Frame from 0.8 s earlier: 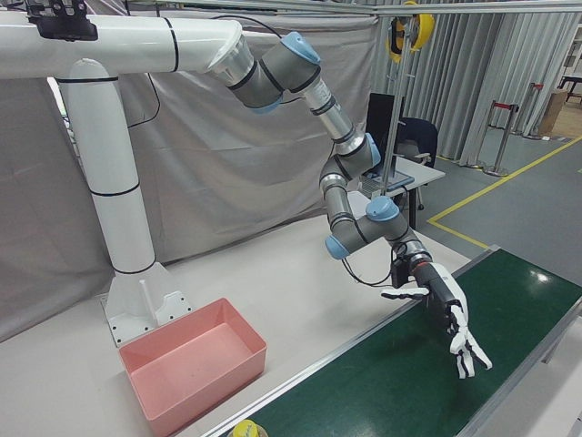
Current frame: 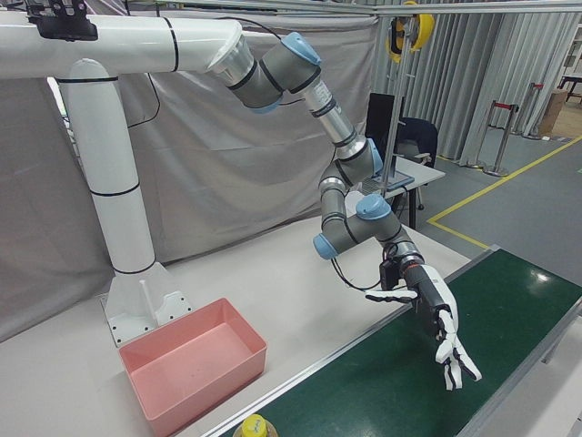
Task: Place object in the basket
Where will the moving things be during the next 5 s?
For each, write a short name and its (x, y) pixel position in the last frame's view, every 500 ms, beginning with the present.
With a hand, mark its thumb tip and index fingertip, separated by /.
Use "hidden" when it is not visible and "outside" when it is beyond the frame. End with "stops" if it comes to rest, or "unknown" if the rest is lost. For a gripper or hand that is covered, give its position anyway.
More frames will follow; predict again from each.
bottle with yellow cap: (256, 432) (261, 430) (266, 428) (270, 427) (275, 426) (279, 425) (283, 423) (287, 422) (291, 420) (293, 418) (294, 416)
white five-fingered robot hand: (366, 295)/(438, 361) (356, 299)/(432, 368) (332, 313)/(402, 387) (320, 324)/(388, 404) (313, 333)/(382, 416) (298, 347)/(372, 424) (284, 360)/(361, 432) (272, 370)/(352, 435) (265, 377)/(343, 435) (263, 391)/(325, 435) (264, 411)/(302, 435)

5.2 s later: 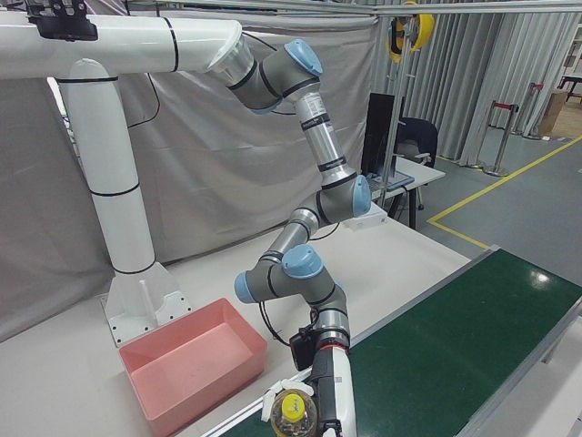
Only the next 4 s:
bottle with yellow cap: (294, 415) (280, 409) (258, 389) (233, 365) (211, 342) (202, 324) (209, 325) (223, 337) (235, 346)
white five-fingered robot hand: (265, 418)/(293, 435) (252, 408)/(268, 433) (232, 385)/(243, 414) (211, 358)/(218, 388) (193, 331)/(196, 363) (187, 306)/(185, 338) (186, 289)/(178, 332) (187, 274)/(173, 335) (187, 262)/(169, 337)

